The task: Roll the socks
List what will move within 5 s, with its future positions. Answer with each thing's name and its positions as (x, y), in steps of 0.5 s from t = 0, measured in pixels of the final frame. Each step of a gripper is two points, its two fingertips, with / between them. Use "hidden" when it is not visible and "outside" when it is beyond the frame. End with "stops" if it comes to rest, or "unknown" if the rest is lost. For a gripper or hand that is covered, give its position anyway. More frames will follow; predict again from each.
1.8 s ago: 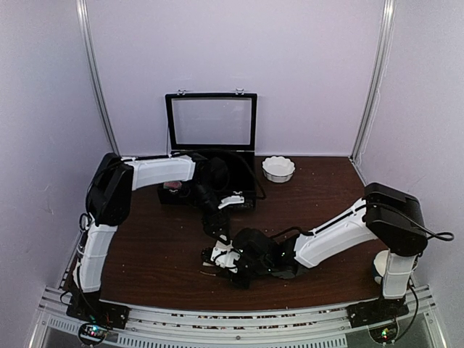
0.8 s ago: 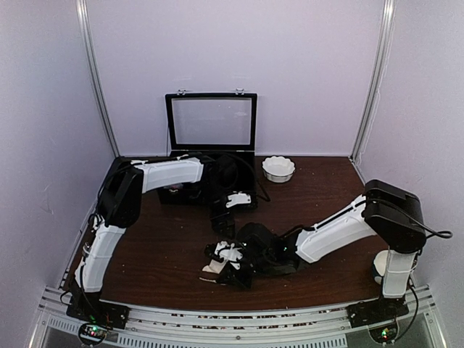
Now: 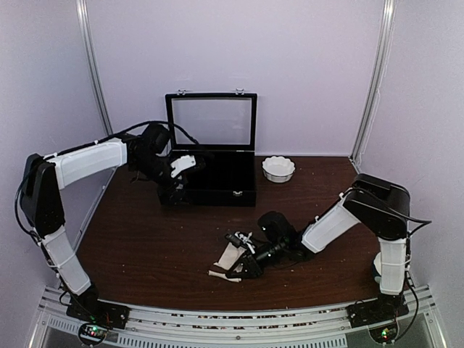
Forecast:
beige sock: (229, 262) (229, 262) (229, 262) (232, 261) (234, 259) (231, 258) (228, 258) (223, 256) (226, 245) stops
left gripper: (173, 204)/(187, 202) (199, 261)/(209, 253) (217, 273)/(228, 264) (221, 271)/(240, 269) (220, 269)/(242, 269) (215, 266)/(236, 265) (212, 267)/(234, 265) (211, 266)/(233, 263) (214, 255)/(235, 252) stops
right gripper: (226, 276)/(228, 273) (227, 276)/(229, 272) (227, 274)/(229, 271) (236, 273)/(238, 266) (252, 267)/(257, 264) (259, 238)/(262, 236) (245, 241)/(248, 239) (233, 242)/(237, 239) (237, 233)/(241, 229) (255, 223)/(258, 219) (273, 227)/(277, 224)

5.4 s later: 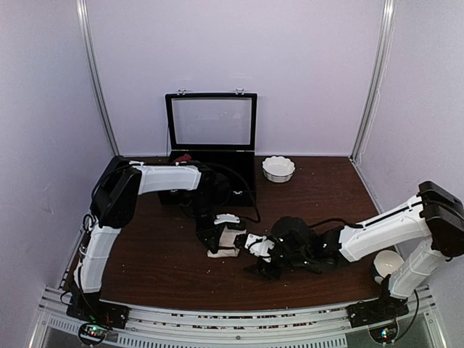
beige sock: (228, 243) (228, 243) (228, 243) (230, 243) (234, 242) (240, 242) (241, 242) (242, 243) (240, 244) (235, 251) (226, 255)
left gripper: (215, 253)/(235, 249) (215, 253)/(234, 249) (212, 253)/(229, 249) (207, 251)/(222, 247) (197, 239)/(205, 238) (209, 247)/(216, 247) (221, 251)/(229, 246) (227, 250)/(236, 245) (228, 251)/(239, 245) (217, 259)/(233, 251) (210, 264)/(226, 254)
right gripper: (244, 269)/(254, 264) (226, 265)/(232, 254) (228, 263)/(234, 252) (229, 260)/(235, 251) (232, 254)/(236, 249) (238, 253)/(242, 248) (240, 252)/(243, 248) (240, 252)/(243, 248) (241, 254)/(244, 248) (249, 254)/(252, 249) (244, 249)/(247, 243)

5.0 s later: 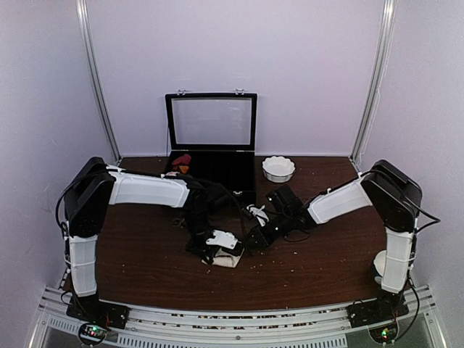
left gripper: (210, 264)/(225, 254) (206, 262)/(225, 253) (205, 261)/(225, 252) (208, 263)/(227, 252) (211, 264)/(228, 253) (211, 264)/(228, 253) (212, 261)/(228, 251) (222, 242)/(228, 239) (219, 245)/(228, 244) (219, 254)/(228, 252) (220, 255)/(228, 252)
right gripper: (244, 249)/(246, 243) (243, 239)/(246, 233) (256, 235)/(259, 230) (258, 260)/(264, 257) (240, 276)/(248, 271) (224, 272)/(229, 263) (225, 268)/(229, 261) (223, 265)/(227, 260) (223, 265)/(226, 260) (225, 270)/(228, 265) (226, 274)/(229, 268)

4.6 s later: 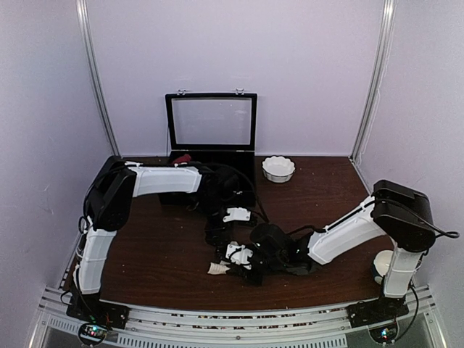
beige sock: (225, 262) (225, 264) (223, 264) (224, 261) (224, 257) (225, 254) (226, 253) (227, 253) (230, 254) stops
left gripper: (220, 257)/(228, 254) (220, 254)/(228, 252) (218, 259)/(228, 256) (217, 254)/(227, 250) (203, 226)/(215, 219) (183, 188)/(199, 177) (187, 217)/(201, 213) (202, 249)/(212, 241) (216, 265)/(222, 253) (222, 261)/(225, 258) (221, 262)/(225, 258)
right gripper: (225, 273)/(228, 267) (226, 274)/(229, 268) (225, 275)/(228, 268) (225, 271)/(228, 265) (225, 268)/(228, 263) (224, 265)/(226, 262) (227, 265)/(228, 261) (228, 265)/(229, 261) (228, 265)/(229, 261) (233, 263)/(235, 260) (237, 264)/(238, 258)

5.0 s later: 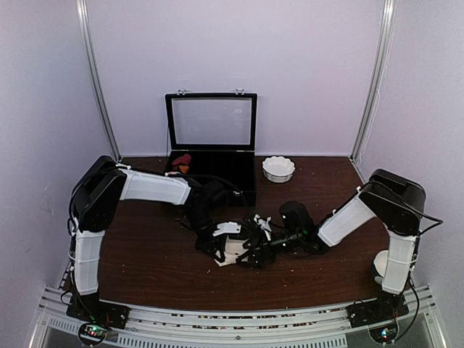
beige sock: (233, 252) (234, 251) (235, 250) (235, 250) (234, 248) (232, 246) (231, 246) (234, 243) (237, 243) stops
left gripper: (220, 262)/(225, 258) (221, 261)/(225, 257) (221, 259)/(225, 257) (222, 258)/(225, 256) (219, 256)/(222, 254) (213, 252)/(217, 250) (201, 253)/(205, 251) (194, 249)/(199, 248) (210, 254)/(217, 254) (225, 252)/(230, 244) (228, 252)/(234, 243)
right gripper: (237, 264)/(238, 258) (267, 267)/(263, 255) (285, 269)/(277, 252) (246, 268)/(249, 255) (231, 265)/(237, 254) (235, 260)/(238, 251) (234, 256)/(237, 251) (236, 251)/(238, 248) (239, 250)/(241, 246) (241, 248)/(243, 245) (242, 247)/(244, 244)

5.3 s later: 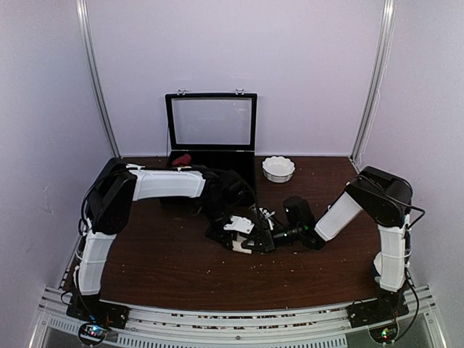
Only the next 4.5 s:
beige sock: (242, 243) (241, 243) (236, 245) (233, 250) (230, 252) (227, 254) (226, 251) (224, 253) (225, 254) (228, 253)
left gripper: (230, 249)/(236, 241) (231, 249)/(235, 242) (226, 251)/(230, 247) (222, 256)/(226, 254) (218, 254)/(223, 252) (213, 253)/(220, 251) (210, 249)/(217, 248) (195, 233)/(201, 233) (191, 228)/(200, 228) (210, 251)/(216, 244)
right gripper: (242, 247)/(244, 244) (245, 250)/(247, 246) (278, 259)/(273, 244) (269, 271)/(258, 254) (251, 270)/(247, 256) (234, 269)/(236, 258) (228, 262)/(232, 254) (225, 259)/(229, 253) (225, 256)/(228, 252) (225, 253)/(228, 248)

